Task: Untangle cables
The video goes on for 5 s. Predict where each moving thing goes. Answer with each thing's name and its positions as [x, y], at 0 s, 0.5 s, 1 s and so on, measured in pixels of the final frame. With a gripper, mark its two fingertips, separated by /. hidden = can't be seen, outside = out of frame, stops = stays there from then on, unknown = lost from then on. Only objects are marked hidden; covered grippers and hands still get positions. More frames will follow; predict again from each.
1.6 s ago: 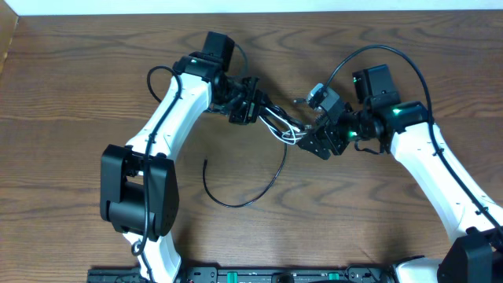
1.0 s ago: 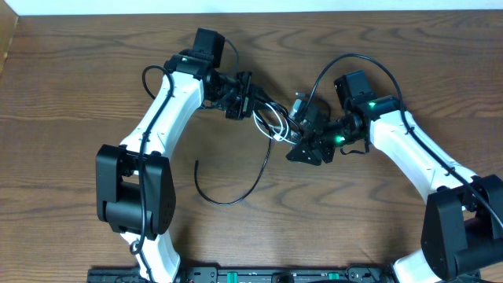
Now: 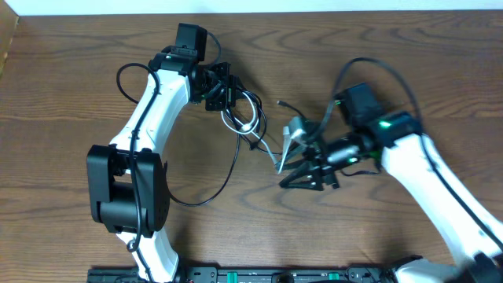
white cable: [251, 127] [276, 123] [298, 111] [311, 77] [312, 82] [314, 87] [333, 98] [328, 119] [323, 128] [316, 137] [314, 142]
long black cable: [228, 147] [246, 140] [268, 123] [298, 78] [303, 87] [309, 96] [328, 110] [327, 124] [329, 140] [321, 149] [317, 152]
short black cable: [256, 123] [270, 121] [285, 109] [301, 67] [307, 74] [312, 80] [327, 95] [320, 116] [317, 132] [310, 143] [306, 147]
robot's left gripper: [245, 95]/[245, 94] [255, 68]/[256, 67] [291, 88]/[292, 87] [313, 57]/[313, 56] [321, 56]/[321, 54] [321, 55]/[321, 53] [312, 74]/[312, 73] [307, 97]/[307, 97] [296, 111]/[298, 109] [276, 128]/[289, 119] [278, 111]/[288, 106]
robot's right gripper: [282, 182]/[279, 168] [321, 130]/[334, 120] [337, 104]/[355, 101] [335, 93]/[358, 83] [307, 92]/[324, 76] [313, 64]/[313, 64] [374, 84]/[374, 84] [351, 104]/[351, 104] [345, 115]/[345, 115] [325, 128]/[325, 128] [319, 133]/[319, 133]

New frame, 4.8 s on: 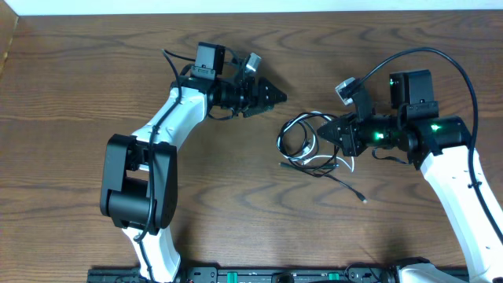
white cable: [314, 142] [314, 142] [313, 142] [313, 144] [313, 148] [312, 153] [310, 156] [317, 152] [339, 137] [346, 114] [341, 103]
long black cable: [317, 153] [315, 152] [313, 152] [312, 153] [313, 156] [314, 159] [316, 162] [325, 162] [345, 151] [345, 130] [336, 111]
short black cable: [307, 147] [306, 147] [305, 147] [305, 149] [306, 152] [307, 156] [307, 160] [313, 155] [335, 138] [341, 116] [337, 101]
robot's left gripper: [275, 105]/[287, 98] [284, 103]/[293, 102] [277, 55]/[278, 55] [273, 98]/[289, 88] [277, 98]/[296, 102] [289, 121]/[303, 128] [298, 141]/[308, 149] [295, 146]/[296, 146] [269, 97]/[270, 97] [269, 94]/[280, 92] [290, 98]/[308, 89]
robot's right gripper: [318, 131]/[318, 131] [318, 132]/[318, 132] [317, 132]/[317, 132] [317, 132]/[317, 132] [317, 134]/[317, 134] [317, 134]/[317, 134] [318, 133]/[318, 133] [321, 132]/[321, 132] [365, 114]/[365, 114] [349, 96]/[349, 96] [349, 76]/[349, 76]

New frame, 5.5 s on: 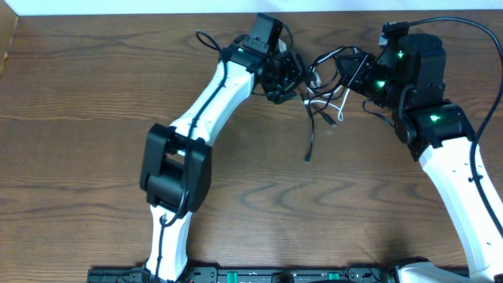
white cable: [329, 85] [336, 87] [344, 95] [330, 111] [316, 126] [313, 141] [313, 139] [305, 124] [301, 120] [293, 124] [291, 125]
long black cable: [322, 95] [327, 98] [339, 110] [327, 132] [316, 153] [317, 163] [318, 161] [322, 149] [323, 144] [319, 150] [316, 152]
short black cable: [325, 85] [332, 86] [330, 94] [309, 114] [289, 133] [288, 145] [289, 143] [295, 129] [301, 125] [287, 129] [281, 131]
robot's left gripper: [296, 93]/[315, 78] [326, 96]/[333, 91] [301, 88]/[302, 87] [285, 82]/[286, 81] [288, 99]/[289, 99] [284, 118]/[285, 117] [290, 115]/[291, 114] [285, 97]/[286, 97] [276, 97]/[277, 96] [277, 98]/[278, 98] [281, 102]/[282, 102]
robot's right gripper: [337, 60]/[337, 60] [346, 61]/[346, 61] [369, 89]/[369, 89] [356, 112]/[357, 112] [325, 98]/[341, 90] [299, 113]/[314, 94] [300, 106]/[307, 94] [317, 89]/[317, 89] [355, 104]/[355, 104] [335, 89]/[357, 81] [294, 121]/[307, 107]

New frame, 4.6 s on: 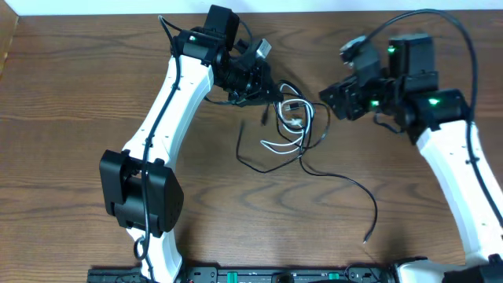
white cable: [291, 125] [290, 125] [290, 126] [289, 127] [288, 130] [286, 133] [290, 130] [295, 126] [312, 112] [305, 114] [290, 116]
long black cable: [318, 151] [316, 152] [313, 154] [312, 154] [311, 154] [311, 153] [312, 153] [313, 153] [316, 145] [317, 141] [300, 116]
short black cable: [283, 130] [280, 131] [278, 131] [277, 130] [277, 129] [277, 128] [280, 127] [285, 126] [301, 118] [297, 121] [278, 111]
robot's left gripper: [280, 99]/[281, 98] [281, 103]/[282, 103] [277, 106]/[278, 106] [247, 102]/[248, 102] [235, 102]/[236, 102] [279, 100]/[280, 100] [280, 100]/[281, 99] [270, 107]/[271, 107] [264, 115]/[265, 115] [274, 104]/[275, 103] [280, 60]/[281, 61]
robot's right gripper: [320, 95]/[341, 83] [293, 121]/[303, 110] [302, 110]/[302, 110] [304, 110]/[304, 110] [310, 100]/[310, 100] [300, 107]/[309, 103] [299, 118]/[305, 115] [303, 122]/[303, 122] [354, 81]/[354, 81] [359, 108]/[376, 112] [325, 81]/[352, 62]

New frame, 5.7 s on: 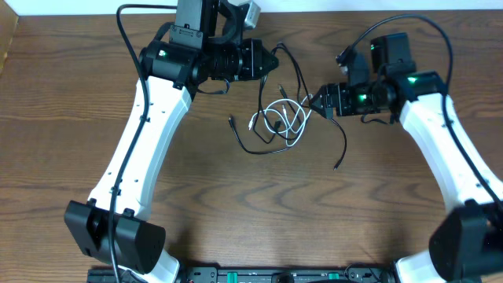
white cable: [284, 118] [279, 120] [274, 122] [312, 105] [380, 75] [435, 49] [434, 42] [443, 35] [452, 28] hidden [491, 20]
long black cable: [294, 108] [290, 111] [286, 114] [284, 117] [284, 120] [290, 121] [300, 119] stops
short black cable: [271, 109] [267, 113] [263, 116] [261, 120] [261, 124] [266, 124] [272, 118] stops
robot's left gripper: [274, 62]/[276, 62] [254, 69]/[255, 68] [248, 73]/[250, 73] [223, 75]/[225, 75] [217, 82]/[219, 81] [219, 89]/[221, 89] [222, 88]/[226, 87] [223, 92]/[232, 87] [233, 96]/[242, 92] stops
robot's right gripper: [311, 104]/[336, 102] [300, 114]/[311, 114] [278, 127]/[288, 126] [304, 101]/[304, 101] [431, 45]/[431, 45] outside outside outside outside outside outside

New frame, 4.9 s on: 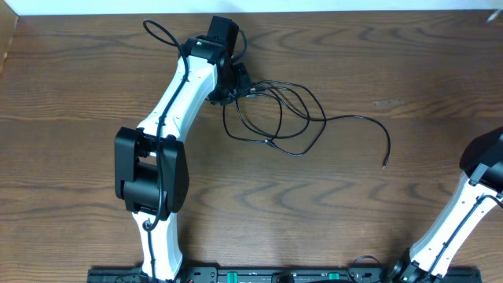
white cable: [498, 11] [476, 42] [479, 41] [479, 41] [479, 41] [479, 41] hidden hidden hidden hidden [479, 41]
long black cable: [303, 118] [303, 118] [303, 118] [303, 118] [303, 118] [303, 119] [308, 102] [319, 70] [339, 47] [417, 74] [495, 100]
robot's left gripper: [236, 98]/[245, 94] [235, 97]/[244, 93] [239, 85]/[250, 83] [206, 70]/[219, 63] [190, 71]/[202, 62] [190, 71]/[202, 62] [190, 76]/[202, 67] [198, 77]/[211, 68] [206, 87]/[220, 80] stops
robot's right gripper: outside outside outside/[479, 5] [339, 42]/[364, 39] [280, 109]/[297, 89] [277, 124]/[289, 109] [279, 91]/[279, 91] outside outside outside outside

